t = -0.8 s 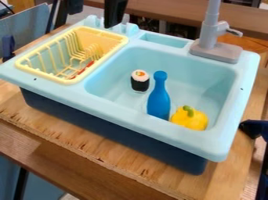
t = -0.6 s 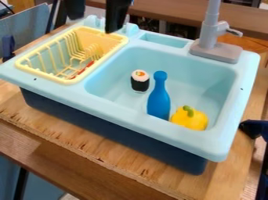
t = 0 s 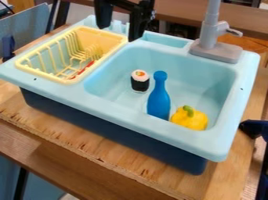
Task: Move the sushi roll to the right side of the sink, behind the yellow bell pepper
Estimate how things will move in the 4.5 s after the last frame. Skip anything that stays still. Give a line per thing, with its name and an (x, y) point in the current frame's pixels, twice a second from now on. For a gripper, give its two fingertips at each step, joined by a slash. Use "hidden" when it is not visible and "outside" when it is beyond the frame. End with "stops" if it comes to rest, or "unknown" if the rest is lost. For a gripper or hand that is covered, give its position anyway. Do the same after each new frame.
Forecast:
sushi roll: (140, 81) (140, 81) (140, 81) (142, 82) (153, 82) (165, 81) (177, 81) (180, 85) (184, 90) (187, 95)
black robot gripper: (102, 28)/(131, 41) (116, 52)/(143, 63) (124, 71)/(151, 81) (129, 84)/(153, 91) (141, 86)/(162, 92) (155, 85)/(173, 92) (168, 85)/(185, 91) (168, 84)/(189, 92) (168, 83)/(192, 93) (168, 83)/(196, 93)

